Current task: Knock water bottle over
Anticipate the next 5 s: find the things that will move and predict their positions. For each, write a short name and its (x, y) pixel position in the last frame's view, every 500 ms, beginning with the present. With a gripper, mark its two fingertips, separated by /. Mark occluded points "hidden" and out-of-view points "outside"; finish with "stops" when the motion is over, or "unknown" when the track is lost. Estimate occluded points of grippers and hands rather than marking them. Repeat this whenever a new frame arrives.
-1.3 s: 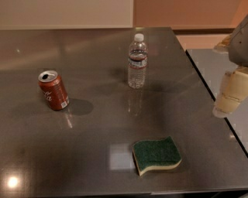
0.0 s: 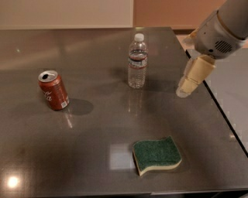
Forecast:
clear plastic water bottle: (138, 63) (138, 63) (138, 63) (138, 63) (138, 63) (137, 64) (138, 64) (139, 61) (143, 63) (149, 67) (155, 71)
robot gripper: (181, 95)/(177, 48) (162, 87)/(160, 46) (143, 79)/(143, 44) (135, 72)/(136, 42) (129, 69)/(132, 41) (127, 64)/(130, 47) (127, 61)/(131, 49) (128, 58)/(132, 47) (133, 62)/(135, 50) (138, 70)/(138, 57) (143, 78)/(141, 64)

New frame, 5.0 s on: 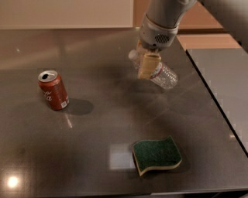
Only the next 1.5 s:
clear plastic water bottle: (155, 71) (153, 75) (151, 80) (150, 83)
robot gripper: (143, 78)/(141, 64) (142, 85)/(137, 68) (140, 91)/(134, 72) (139, 96)/(132, 74)

